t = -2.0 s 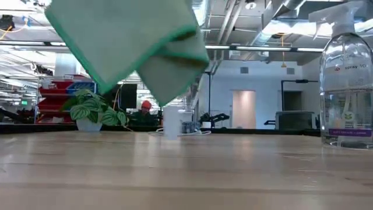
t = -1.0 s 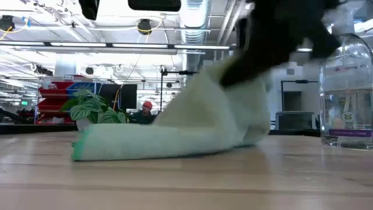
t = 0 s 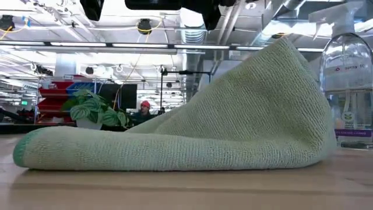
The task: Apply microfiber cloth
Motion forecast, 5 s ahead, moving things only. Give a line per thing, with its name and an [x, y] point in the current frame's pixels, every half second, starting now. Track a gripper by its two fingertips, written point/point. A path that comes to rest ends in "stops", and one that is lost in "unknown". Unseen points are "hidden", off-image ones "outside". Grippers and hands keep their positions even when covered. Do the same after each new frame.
green microfiber cloth: [224, 124] [224, 124] [224, 124] [223, 125] [221, 125] [219, 117] [214, 106] [207, 98] [211, 85] [207, 82] [180, 96]
black smartphone: [153, 2] [178, 32] [204, 63] [212, 79] [218, 93] [225, 85] [238, 70] [247, 52] [256, 23] [256, 12] [258, 13]
left gripper: outside outside [157, 44]/[150, 25] [203, 75]/[191, 55] [234, 107]/[224, 79] [211, 103]/[216, 75] [199, 78]/[203, 68] [197, 62]/[201, 57] [197, 43]/[201, 39] [198, 43]/[202, 39] [190, 61]/[194, 56]
right gripper: outside outside [256, 88]/[254, 82] [255, 94]/[250, 88] [254, 99]/[249, 93] [260, 95]/[255, 90] [266, 89]/[262, 85] [273, 75]/[268, 72] [280, 46]/[275, 43] [280, 32]/[277, 30] [282, 28]/[284, 31]

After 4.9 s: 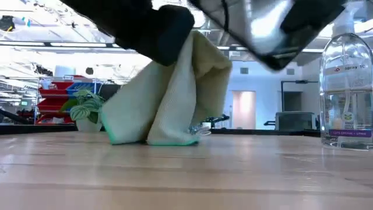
green microfiber cloth: [170, 93] [211, 99] [217, 83] [224, 89] [229, 107] [228, 119] [214, 114] [205, 120] [196, 124] [196, 125] [200, 127]
black smartphone: [256, 15] [263, 9] hidden [265, 22] [254, 29] [244, 37] [239, 41] hidden hidden hidden hidden
left gripper: [180, 59]/[184, 55] [220, 64]/[226, 57] outside [195, 20]/[198, 6] [189, 72]/[191, 61] [183, 101]/[185, 93] [166, 56]/[169, 48] [133, 34]/[141, 21] [134, 49]/[140, 32] [144, 90]/[148, 80] [148, 103]/[151, 95]
right gripper: [282, 29]/[286, 32] [286, 27]/[283, 29] [295, 38]/[292, 35] [286, 35]/[283, 33] [277, 43]/[274, 40] [267, 51]/[264, 48] [254, 77]/[251, 74] [239, 122]/[234, 118] [225, 101]/[227, 64] [224, 124]/[239, 113] [224, 126]/[241, 127]

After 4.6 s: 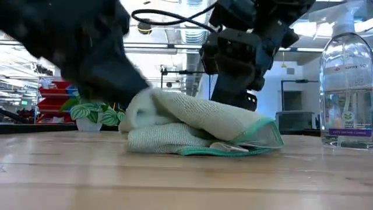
green microfiber cloth: [196, 125] [201, 128] [205, 130] [204, 130] [201, 120] [197, 117] [196, 117] [196, 120] [200, 118] [203, 123] [186, 102]
black smartphone: hidden hidden [195, 116] [189, 110] [210, 69] [201, 51] [196, 41] [184, 22] [132, 28] [115, 35] hidden
left gripper: [147, 99]/[150, 90] [148, 104]/[152, 96] [150, 109]/[154, 102] [139, 66]/[146, 54] [149, 65]/[142, 76] [189, 42]/[184, 57] [188, 33]/[182, 42] [178, 16]/[172, 20] [128, 28]/[125, 28] [113, 39]/[111, 35] [120, 30]/[118, 27]
right gripper: [224, 131]/[242, 128] [224, 125]/[241, 127] [224, 118]/[239, 126] [226, 106]/[238, 114] [237, 63]/[248, 73] [218, 51]/[230, 59] [219, 50]/[232, 61] [223, 68]/[237, 77] [230, 68]/[236, 72] [249, 97]/[246, 91] outside

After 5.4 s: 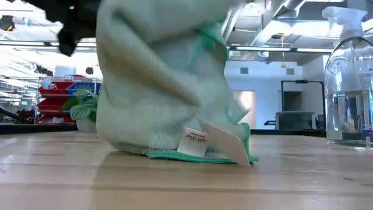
green microfiber cloth: [168, 79] [149, 76] [157, 90] [224, 96] [164, 86] [131, 81] [114, 89] [119, 95] [131, 108] [128, 98] [130, 95]
black smartphone: hidden hidden hidden [146, 13] hidden hidden hidden hidden [149, 5] hidden hidden
left gripper: [128, 20]/[126, 17] outside [146, 12]/[143, 9] [147, 5]/[145, 3] [147, 5]/[145, 3] outside outside outside [153, 13]/[149, 10] [154, 7]/[152, 5] [153, 7]/[150, 5]
right gripper: outside outside [174, 12]/[176, 7] outside outside outside outside outside [174, 27]/[176, 21] [160, 15]/[162, 9] outside

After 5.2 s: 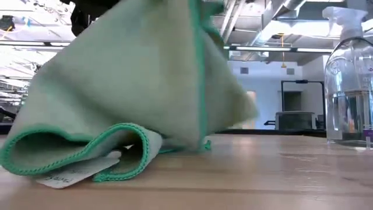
green microfiber cloth: [131, 93] [134, 94] [135, 79] [133, 94] [142, 92] [134, 99] [135, 103] [131, 98] [135, 109] [157, 122] [172, 120]
black smartphone: hidden hidden hidden hidden hidden hidden hidden hidden [156, 6] [159, 6] [169, 8]
left gripper: [153, 7]/[150, 5] [152, 8]/[149, 6] outside [152, 8]/[149, 6] [152, 8]/[149, 6] [152, 10]/[149, 7] [152, 12]/[149, 9] [153, 8]/[150, 6] [156, 5]/[153, 2] [154, 0]/[152, 0] [162, 0]/[159, 0]
right gripper: outside outside outside outside outside outside outside [152, 7]/[154, 3] [171, 32]/[174, 27] [219, 83]/[219, 78] [261, 62]/[235, 42]

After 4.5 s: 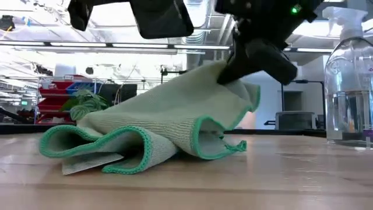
green microfiber cloth: [157, 122] [172, 120] [178, 130] stops
black smartphone: [159, 6] [169, 8] hidden hidden hidden [207, 26] [209, 34] [207, 38] [185, 25] hidden hidden
left gripper: [154, 0]/[152, 0] [162, 0]/[159, 0] outside outside outside [178, 26]/[174, 23] [182, 32]/[174, 30] [189, 43]/[179, 39] [175, 34]/[168, 32] outside outside
right gripper: [219, 83]/[219, 78] [261, 62]/[235, 42] outside outside outside [238, 32]/[240, 28] [237, 38]/[240, 33] [235, 44]/[240, 38] [255, 43]/[248, 43] outside outside

